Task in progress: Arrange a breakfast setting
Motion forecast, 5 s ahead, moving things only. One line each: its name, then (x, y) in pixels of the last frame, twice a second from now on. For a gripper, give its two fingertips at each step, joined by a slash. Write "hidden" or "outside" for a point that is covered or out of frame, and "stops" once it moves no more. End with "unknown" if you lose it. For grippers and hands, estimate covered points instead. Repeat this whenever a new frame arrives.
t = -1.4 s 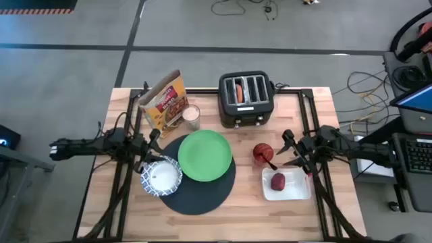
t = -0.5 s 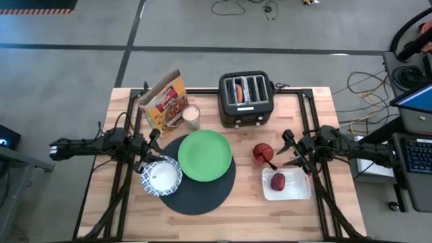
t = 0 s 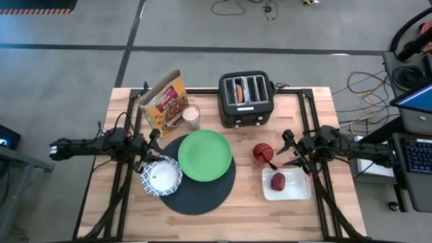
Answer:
Raisin Nut Bran cereal box: (164, 104) (164, 104) (164, 104) (164, 104) (164, 104) (164, 104) (164, 104) (164, 104) (167, 104) (172, 102) (178, 100)
robot's left gripper: (168, 155)/(166, 158) (168, 155)/(166, 158) (168, 155)/(166, 158) (162, 150)/(160, 154) (154, 146)/(152, 150) (154, 146)/(152, 150) (143, 142)/(142, 146) (141, 133)/(140, 137) (159, 122)/(158, 125) (185, 125)/(186, 128) (186, 123)/(187, 125)
robot's right gripper: (280, 165)/(275, 156) (292, 105)/(300, 104) (302, 102)/(311, 102) (302, 102)/(311, 102) (302, 102)/(311, 102) (295, 103)/(303, 103) (279, 118)/(281, 112) (272, 120)/(274, 113) (262, 120)/(265, 112) stops

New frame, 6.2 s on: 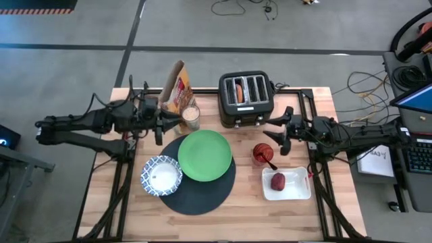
robot's left gripper: (182, 117)/(183, 120) (187, 124)/(188, 128) (188, 131)/(188, 134) (201, 144)/(200, 148) (201, 144)/(201, 147) (201, 144)/(201, 148) (207, 148)/(207, 152) (210, 150)/(210, 153) (211, 151)/(211, 154) stops
robot's right gripper: (263, 132)/(264, 122) (263, 141)/(263, 131) (265, 145)/(264, 135) (271, 155)/(270, 144) (273, 158)/(272, 147) (273, 159)/(271, 149) (272, 160)/(271, 149) (272, 160)/(271, 149) (272, 160)/(271, 149) (272, 157)/(271, 147) (271, 156)/(271, 146)

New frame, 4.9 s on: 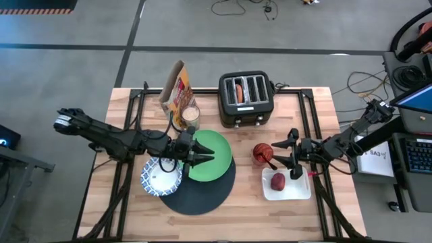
robot's left gripper: (213, 152)/(213, 156) (212, 151)/(212, 155) (205, 147)/(205, 151) (197, 160)/(197, 162) (216, 176)/(216, 176) (227, 171)/(227, 171) (225, 182)/(225, 182) (225, 183)/(225, 183) (211, 169)/(211, 169) (192, 156)/(192, 156) (189, 153)/(189, 153)
robot's right gripper: (271, 156)/(271, 146) (271, 156)/(271, 146) (271, 157)/(271, 147) (271, 157)/(271, 147) (271, 156)/(271, 146) (269, 150)/(269, 140) (257, 157)/(258, 147) (248, 154)/(251, 145) (257, 131)/(264, 124) (265, 124)/(273, 117) (262, 132)/(270, 126)

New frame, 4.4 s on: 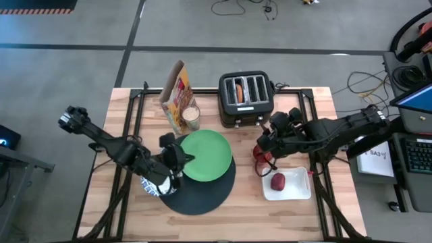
Raisin Nut Bran cereal box: (178, 100) (178, 100) (178, 100) (178, 100) (178, 100) (178, 100) (178, 100) (176, 99) (175, 97) (173, 90) (167, 84)
robot's left gripper: (193, 156)/(193, 156) (191, 155)/(191, 155) (165, 128)/(165, 129) (162, 129)/(168, 136) (164, 123)/(173, 130) (168, 121)/(176, 126) (168, 118)/(176, 123) (169, 115)/(178, 119) (172, 116)/(174, 116) (169, 110)/(169, 110) (160, 103)/(161, 103)
robot's right gripper: (262, 125)/(270, 118) (263, 131)/(272, 124) (255, 130)/(263, 124) (252, 125)/(261, 119) (254, 118)/(263, 112) stops

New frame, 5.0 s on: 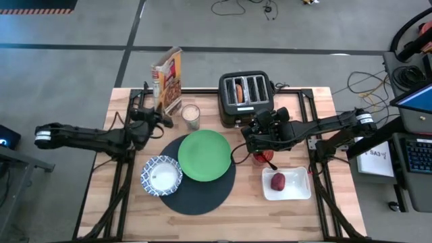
Raisin Nut Bran cereal box: (167, 84) (163, 76) (172, 88) (178, 103) (184, 107) (189, 113) (194, 128) (199, 127) (210, 128) (219, 130) (220, 130)
robot's left gripper: (160, 103)/(161, 103) (155, 97)/(155, 97) (159, 106)/(159, 106) (162, 116)/(162, 116) (166, 118)/(166, 118) (169, 122)/(169, 122) (172, 131)/(172, 131) (177, 131)/(177, 131) (186, 132)/(186, 132) (194, 133)/(194, 133) (194, 133)/(194, 133)
robot's right gripper: (252, 115)/(261, 110) (252, 115)/(261, 110) (251, 114)/(261, 109) (247, 114)/(256, 108) (247, 114)/(255, 108) (244, 128)/(249, 121) (244, 150)/(245, 138) (241, 145)/(246, 128) (235, 144)/(238, 127) (231, 136)/(232, 131) (231, 134)/(231, 134)

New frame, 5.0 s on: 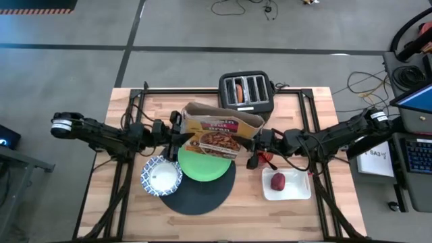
Raisin Nut Bran cereal box: (220, 130) (218, 130) (215, 131) (213, 131) (212, 133) (209, 134) (210, 132) (200, 130) (179, 144) (159, 157) (141, 167)
robot's left gripper: (194, 133)/(194, 133) (197, 133)/(197, 137) (202, 136)/(202, 146) (203, 139)/(203, 149) (203, 135)/(204, 146) (207, 138)/(207, 145) (207, 142)/(207, 142) (194, 142)/(194, 142) (158, 145)/(157, 145) (128, 157)/(128, 157) (115, 172)/(115, 172)
robot's right gripper: (231, 134)/(231, 134) (231, 134)/(231, 134) (232, 132)/(232, 132) (232, 132)/(232, 132) (232, 134)/(232, 134) (229, 134)/(229, 134) (228, 133)/(229, 131) (231, 137)/(236, 123) (241, 138)/(246, 123) (239, 141)/(243, 126) (238, 143)/(242, 128)

